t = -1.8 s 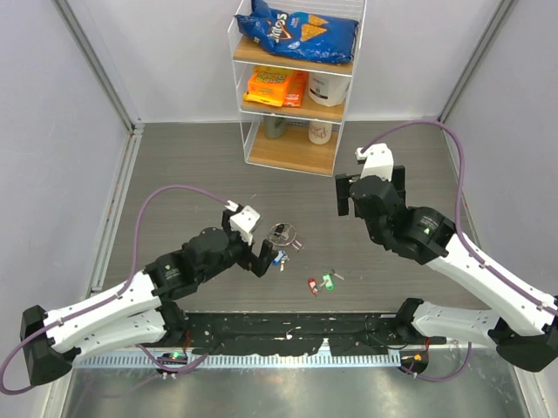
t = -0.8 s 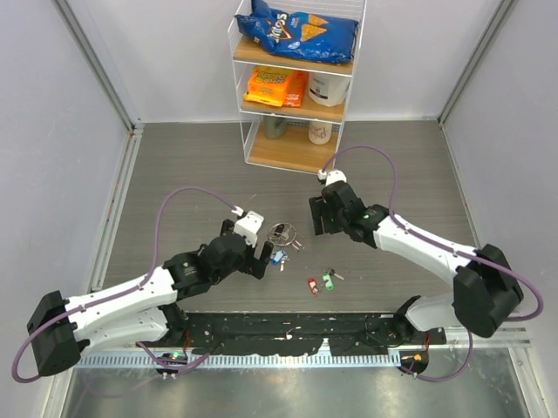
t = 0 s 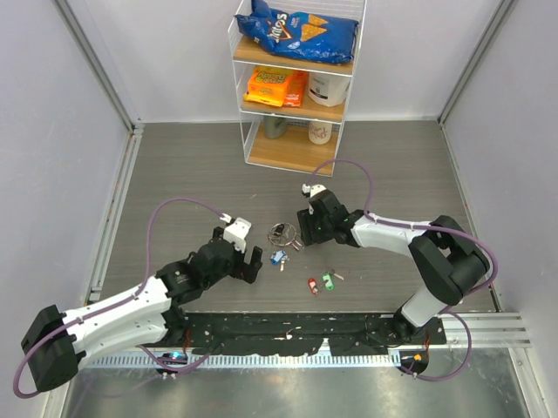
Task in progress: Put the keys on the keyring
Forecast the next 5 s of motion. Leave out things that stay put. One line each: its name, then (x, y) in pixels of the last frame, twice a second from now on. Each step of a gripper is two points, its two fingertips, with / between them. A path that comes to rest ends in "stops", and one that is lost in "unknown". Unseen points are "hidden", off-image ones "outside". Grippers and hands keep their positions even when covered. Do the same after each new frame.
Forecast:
metal keyring with blue-tagged key: (282, 242) (282, 242) (282, 242) (282, 242) (281, 242) (281, 242) (284, 249) (287, 257) (292, 253) (287, 256) (285, 260)
robot's left gripper: (236, 248)/(260, 261) (236, 248)/(260, 261) (236, 248)/(260, 261) (236, 248)/(261, 261) (236, 248)/(260, 261) (236, 248)/(260, 261) (240, 249)/(263, 265) (254, 245)/(270, 270) (273, 248)/(287, 277) (283, 245)/(299, 276) (284, 234)/(302, 266)
robot's right gripper: (303, 239)/(318, 233) (303, 241)/(317, 236) (303, 246)/(312, 242) (300, 252)/(308, 247) (297, 252)/(303, 249) (296, 251)/(296, 250) (293, 247)/(293, 247) (293, 251)/(294, 251) (299, 251)/(300, 251) (295, 253)/(295, 253) (292, 261)/(293, 260)

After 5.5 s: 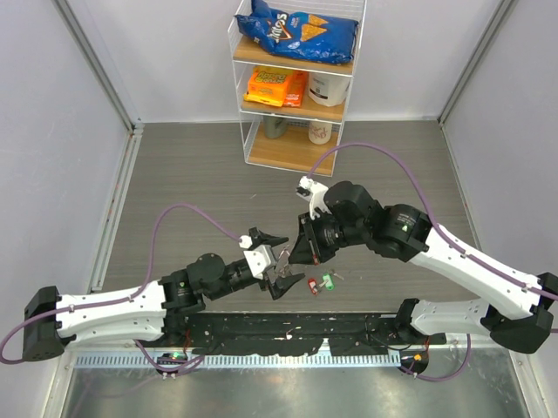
metal keyring with blue-tagged key: (283, 264) (283, 265) (283, 265) (282, 265) (279, 268) (274, 270) (263, 265) (258, 262) (255, 262) stops
robot's left gripper: (289, 240)/(304, 273) (289, 241)/(301, 262) (294, 250)/(294, 251) (290, 252)/(291, 254) (288, 256)/(289, 257) (285, 259)/(285, 260) (271, 249)/(271, 250) (266, 248)/(267, 249) (262, 248)/(263, 249) stops
robot's right gripper: (291, 260)/(292, 260) (291, 264)/(292, 264) (292, 266)/(293, 266) (298, 263)/(302, 261) (308, 263)/(314, 259) (302, 273)/(310, 262) (286, 283)/(291, 264) (274, 275)/(279, 259) (269, 273)/(274, 259) (266, 272)/(270, 260) (264, 266)/(268, 256)

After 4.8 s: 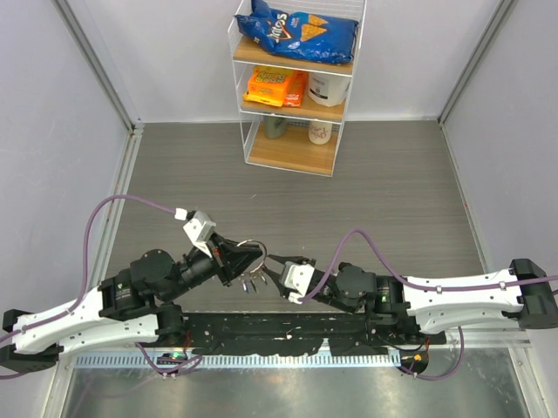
metal keyring with blue-tagged key: (252, 262) (250, 262) (252, 269) (263, 280) (274, 291) (282, 299) (283, 294) (289, 303) (289, 292) (288, 285) (279, 263)
robot's left gripper: (261, 248)/(262, 249) (259, 248)/(260, 249) (259, 253)/(260, 254) (264, 267)/(265, 269) (259, 256)/(272, 281) (270, 263)/(275, 299) (287, 278)/(284, 318) (292, 288)/(291, 305) (292, 292)/(292, 292) (288, 286)/(288, 286) (280, 261)/(280, 261)
robot's right gripper: (264, 268)/(268, 256) (264, 261)/(265, 260) (276, 269)/(276, 268) (286, 285)/(286, 284) (291, 285)/(291, 284) (288, 286)/(288, 285) (285, 285)/(285, 285) (285, 286)/(285, 285) (284, 286)/(284, 285) (297, 279)/(304, 261) (293, 259)/(309, 234)

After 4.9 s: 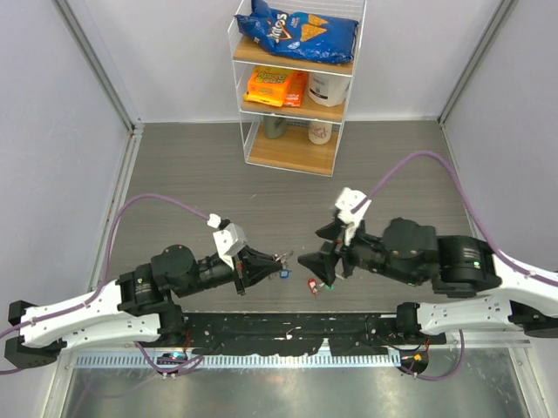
metal keyring with blue-tagged key: (280, 264) (269, 261) (266, 263) (267, 264) (269, 266) (266, 270) (264, 272) (266, 261) stops
robot's left gripper: (281, 262)/(281, 262) (269, 256)/(269, 256) (267, 258)/(267, 258) (268, 259)/(268, 260) (269, 261)/(269, 261) (266, 261)/(266, 262) (263, 249)/(272, 263) (269, 247)/(278, 260) (272, 247)/(276, 255) (273, 248)/(273, 249) (268, 245)/(270, 248)
robot's right gripper: (297, 259)/(314, 233) (273, 257)/(284, 237) (260, 256)/(267, 242) (259, 255)/(264, 245) (257, 253)/(259, 251) (256, 252)/(256, 251) (259, 248)/(259, 248) (262, 240)/(263, 240) stops

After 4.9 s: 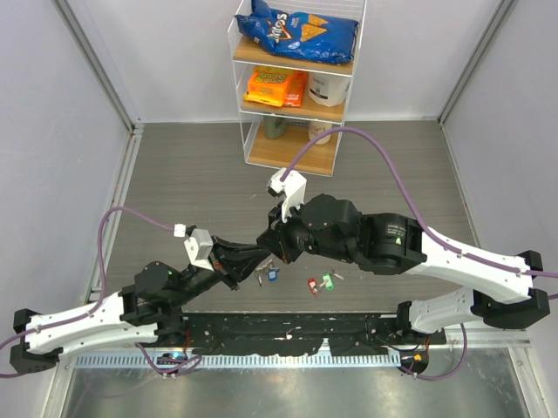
metal keyring with blue-tagged key: (268, 263) (265, 264) (263, 265) (264, 264) (265, 263) (266, 263) (268, 260) (268, 259) (264, 256) (257, 250) (255, 246)
robot's left gripper: (268, 245)/(269, 247) (264, 239)/(270, 249) (264, 240)/(268, 247) (269, 245)/(269, 245) (267, 240)/(271, 245) (263, 238)/(268, 246) (266, 243)/(266, 243) (267, 240)/(267, 240) (266, 236)/(266, 236) (255, 229)/(255, 229) (253, 232)/(253, 232)
robot's right gripper: (260, 239)/(260, 239) (260, 239)/(260, 239) (260, 239)/(260, 238) (262, 239)/(262, 239) (263, 239)/(263, 238) (263, 239)/(263, 238) (263, 239)/(263, 238) (263, 237)/(264, 236) (263, 238)/(269, 233) (273, 239)/(285, 229) (280, 246)/(291, 236)

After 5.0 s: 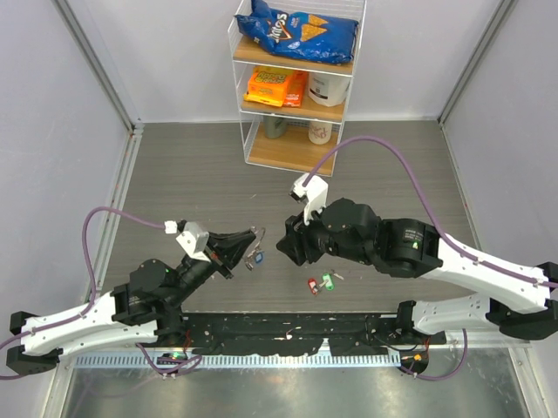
metal keyring with blue-tagged key: (255, 246) (266, 264) (268, 268) (266, 266) (266, 266) (265, 258) (262, 248) (262, 252) stops
robot's left gripper: (254, 233)/(254, 233) (263, 248)/(263, 248) (266, 253)/(266, 253) (266, 254)/(266, 254) (262, 245)/(267, 253) (258, 236)/(268, 250) (261, 231)/(271, 243) (265, 232)/(271, 240) (263, 231)/(267, 237) stops
robot's right gripper: (278, 246)/(290, 235) (272, 246)/(280, 233) (265, 256)/(272, 244) (265, 251)/(266, 249) (265, 247)/(265, 246) (264, 238)/(265, 237) (265, 228)/(265, 228) (263, 231)/(264, 230) stops

